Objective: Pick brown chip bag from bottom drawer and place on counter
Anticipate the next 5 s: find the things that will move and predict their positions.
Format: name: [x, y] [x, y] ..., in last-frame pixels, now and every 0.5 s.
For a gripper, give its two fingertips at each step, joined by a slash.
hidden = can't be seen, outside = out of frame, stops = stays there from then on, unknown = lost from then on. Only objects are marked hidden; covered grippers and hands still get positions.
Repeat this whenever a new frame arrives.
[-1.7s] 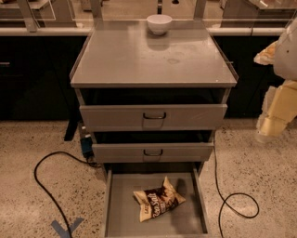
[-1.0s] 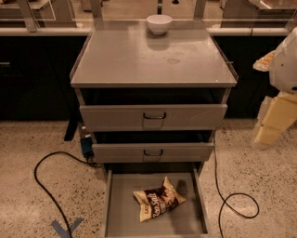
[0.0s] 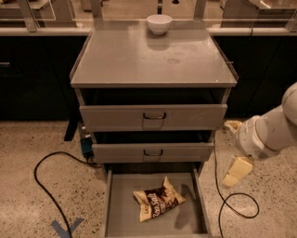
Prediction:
robot gripper: [225, 123]/[225, 185] [222, 133]/[220, 192] [219, 143]/[215, 199] [214, 154]/[208, 207] [202, 168]/[197, 219] [192, 180]/[186, 225] [187, 185]/[181, 227] [182, 186]/[176, 227] [174, 188]/[166, 227] [167, 189]/[160, 226] [166, 187]/[159, 224]

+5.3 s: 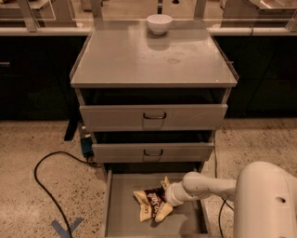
brown chip bag: [158, 200] [158, 200] [158, 200] [158, 200] [158, 201] [156, 204] [155, 205] [152, 207] [149, 204] [145, 199] [142, 192]
robot gripper: [161, 182]/[157, 221] [160, 181]/[156, 219] [161, 183]/[157, 219] [160, 186]/[156, 221] [160, 189]/[155, 219] [156, 196]/[154, 211] [155, 200]/[154, 205] [153, 202]/[152, 205] [150, 199]/[150, 203] [146, 194]/[147, 198] [144, 186]/[146, 190]

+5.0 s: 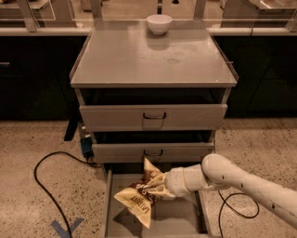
brown chip bag: [142, 192] [141, 178] [137, 156] [130, 135] [120, 116] [112, 97] [110, 91] [112, 60] [127, 13] [146, 2] [156, 14]
robot gripper: [144, 186]/[146, 190] [144, 172]/[145, 176] [142, 148]/[143, 153] [137, 126]/[138, 132] [127, 106]/[129, 112] [119, 84]/[121, 91] [116, 79]/[118, 86] [115, 46]/[116, 53] [125, 0]/[127, 6] [147, 0]/[149, 0] [157, 6]/[158, 9]

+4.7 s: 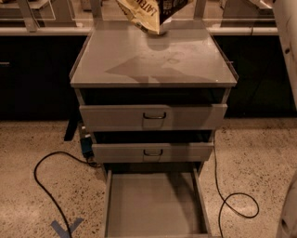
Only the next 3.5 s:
brown chip bag: [153, 2] [158, 21] [162, 39] [165, 51] [166, 52] [166, 52] [165, 53] [165, 55]
robot gripper: [154, 0]/[155, 0] [159, 9]/[160, 14] [162, 25]/[163, 31] [164, 41]/[165, 47] [165, 43]/[165, 49] [165, 43]/[166, 49] [166, 41]/[165, 52] [168, 39]/[165, 56]

